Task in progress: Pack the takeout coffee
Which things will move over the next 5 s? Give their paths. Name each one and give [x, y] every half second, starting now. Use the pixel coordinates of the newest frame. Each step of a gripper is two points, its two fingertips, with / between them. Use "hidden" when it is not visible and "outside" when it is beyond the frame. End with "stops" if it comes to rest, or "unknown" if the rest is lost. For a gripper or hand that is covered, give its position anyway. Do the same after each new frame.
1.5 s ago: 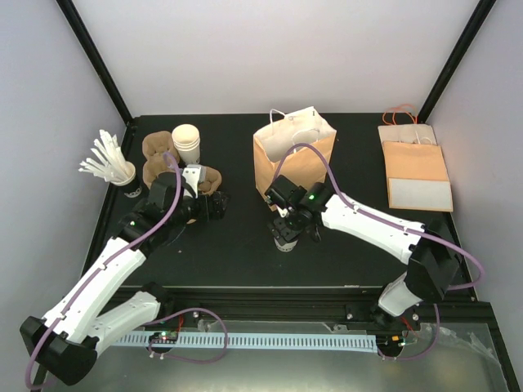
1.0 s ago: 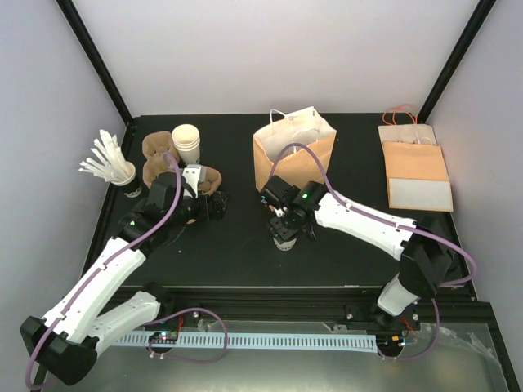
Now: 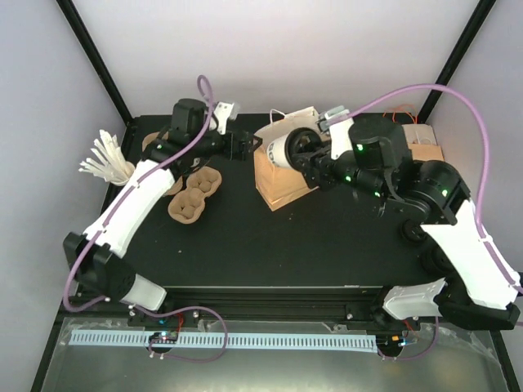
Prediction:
brown paper bag with white handles: [294, 157] [294, 158] [294, 159] [283, 169] [269, 198] [256, 226] [256, 237] [252, 241] [243, 243] [235, 244] [228, 252]
white coffee cup with black lid: [293, 149] [314, 148] [336, 146] [338, 157] [316, 189] [293, 222] [267, 241] [254, 249] [249, 249] [245, 249] [232, 253]
robot's left gripper: [236, 134]/[261, 141] [256, 101]/[275, 115] [286, 104]/[287, 104] [282, 111]/[282, 111] [266, 184]/[266, 185] [260, 195]/[260, 195] [257, 211]/[257, 211] [247, 224]/[247, 225] [245, 229]/[245, 230] [241, 218]/[241, 219] [245, 232]/[245, 233]
robot's right gripper: [296, 158]/[322, 145] [336, 155]/[366, 146] [350, 157]/[380, 149] [344, 159]/[372, 148] [294, 207]/[314, 191] [303, 237]/[318, 220] [272, 252]/[287, 232] [253, 267]/[267, 243] [256, 263]/[262, 241] [251, 265]/[253, 243] [237, 261]/[237, 239]

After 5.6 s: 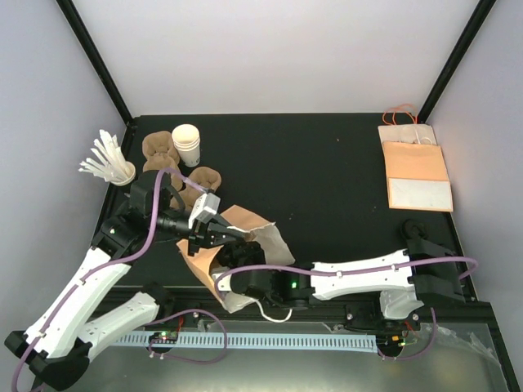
brown paper bag with white handles: [235, 256] [248, 255] [260, 257] [257, 257] [255, 256] [255, 256] [255, 256] [259, 262] stops
robot's left gripper: [243, 237]/[243, 237] [259, 237]/[259, 238] [259, 236]/[257, 244] [239, 183]/[252, 209] [245, 185]/[261, 191] [252, 190]/[257, 192] [250, 207]/[251, 208] [257, 221]/[258, 222] [260, 222]/[261, 222] [263, 224]/[264, 224] [267, 224]/[268, 224]
robot's right gripper: [238, 265]/[234, 243] [268, 257]/[271, 233] [272, 263]/[273, 239] [270, 262]/[271, 239] stops

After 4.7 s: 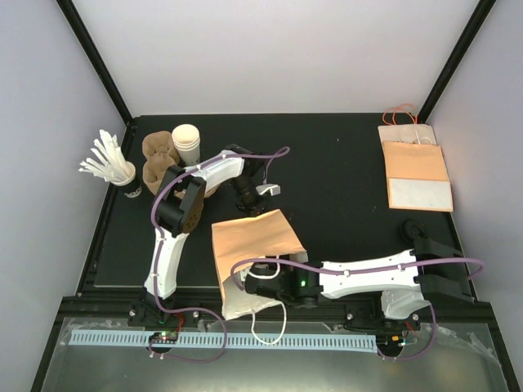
brown paper bag with white handles: [259, 262] [262, 259] [264, 255] [267, 254] [271, 257] [272, 256] [272, 254] [275, 242] [280, 226] [284, 211] [284, 208]
brown pulp cup carrier: hidden hidden hidden hidden hidden hidden [263, 252] [267, 243] [272, 231] [277, 221] [277, 218]
robot's left gripper: [265, 225]/[265, 225] [268, 224]/[269, 224] [270, 222]/[270, 223] [271, 223]/[272, 223] [272, 225]/[272, 225] [273, 226]/[274, 226] [275, 227]/[276, 227] [273, 223]/[280, 224] [263, 162]/[283, 167] [243, 150]/[265, 157] [224, 174]/[247, 185]
robot's right gripper: [267, 262]/[265, 240] [272, 258]/[272, 237] [270, 256]/[269, 235] [274, 256]/[274, 231] [279, 257]/[279, 230] [281, 257]/[280, 233] [278, 257]/[277, 233] [276, 255]/[275, 230] [285, 242]/[286, 217] [289, 229]/[293, 204] [288, 228]/[293, 203]

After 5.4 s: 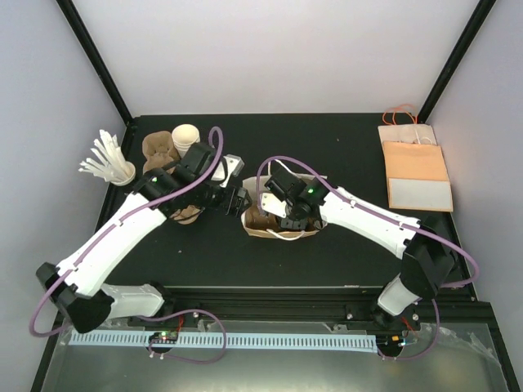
brown paper bag with white handles: [284, 207] [281, 206] [281, 207] [281, 210] [289, 227] [298, 237] [299, 235] [296, 231] [289, 225] [272, 207] [281, 186]
white coffee cup with black lid: hidden hidden hidden hidden hidden hidden hidden hidden hidden [284, 214] [293, 197]
brown pulp cup carrier: [277, 217] [275, 213] [275, 213] [280, 214] [289, 225] [294, 231] [295, 227] [294, 220] [290, 212] [273, 202] [275, 191]
robot's left gripper: [228, 195]/[251, 203] [236, 193]/[237, 193] [237, 193]/[238, 193] [242, 196]/[243, 196] [246, 213]/[247, 213] [262, 216]/[263, 216] [258, 214]/[258, 215] [258, 220]/[259, 220] [261, 187]/[262, 187] [236, 171]/[237, 172] [254, 156]/[257, 157]
robot's right gripper: [287, 227]/[292, 202] [290, 228]/[296, 203] [289, 227]/[294, 203] [293, 228]/[303, 198] [289, 242]/[301, 210] [273, 245]/[285, 211] [268, 241]/[282, 203] [292, 267]/[300, 225] [280, 282]/[280, 239] [301, 246]/[320, 210] [293, 202]/[328, 188]

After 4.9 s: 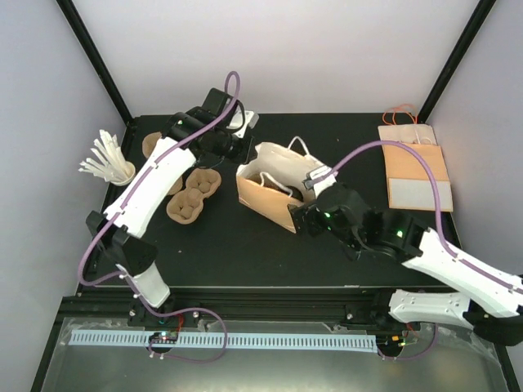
single white paper cup: hidden hidden [186, 141] [186, 141] [186, 141] [186, 141] [187, 140] [188, 138] [188, 140] [190, 162] [191, 184]
stack of white paper cups: hidden hidden [188, 148] [188, 148] [188, 148] [188, 148] [189, 146] [190, 144] [191, 145] [194, 167] [197, 188]
robot's left gripper: [253, 156]/[255, 156] [238, 155]/[262, 157] [170, 148]/[203, 153] [187, 140]/[204, 145] [192, 144]/[205, 148] [189, 141]/[202, 145] [188, 140]/[200, 144] [194, 141]/[195, 141] [196, 132]/[197, 132] [195, 132]/[196, 132] [194, 153]/[195, 153]
robot's right gripper: [290, 206]/[324, 189] [317, 178]/[354, 174] [324, 185]/[360, 183] [330, 200]/[365, 197] [329, 202]/[364, 198] [328, 202]/[363, 197] [328, 202]/[363, 196] [328, 202]/[363, 196] [326, 201]/[361, 195] [324, 200]/[359, 194] [317, 212]/[348, 205]

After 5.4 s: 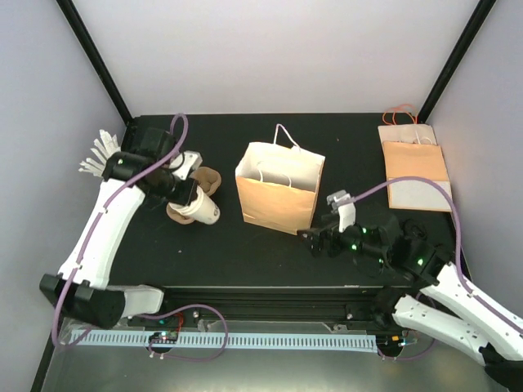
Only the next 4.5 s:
single white paper cup: [193, 203] [209, 229] [221, 246] [220, 242] [220, 237] [209, 225] [183, 204] [174, 197] [182, 202] [192, 204]
stack of white paper cups: [199, 207] [216, 234] [228, 252] [230, 252] [232, 252] [232, 253] [216, 245] [207, 238] [210, 230] [219, 226]
robot's left gripper: [195, 197]/[196, 197] [214, 235]/[214, 235] [220, 243]/[221, 243] [222, 243]/[223, 244] [219, 235]/[220, 236] [214, 226]/[215, 226] [166, 196]/[167, 196] [170, 200]/[171, 200] [177, 206]/[178, 206] [201, 213]/[201, 213]
robot's right gripper: [297, 233]/[322, 219] [242, 278]/[261, 248] [228, 268]/[247, 239] [226, 269]/[240, 246] [227, 265]/[241, 243] [244, 275]/[257, 253] [230, 267]/[244, 244] [198, 252]/[215, 234] [207, 253]/[228, 232] [222, 253]/[242, 226]

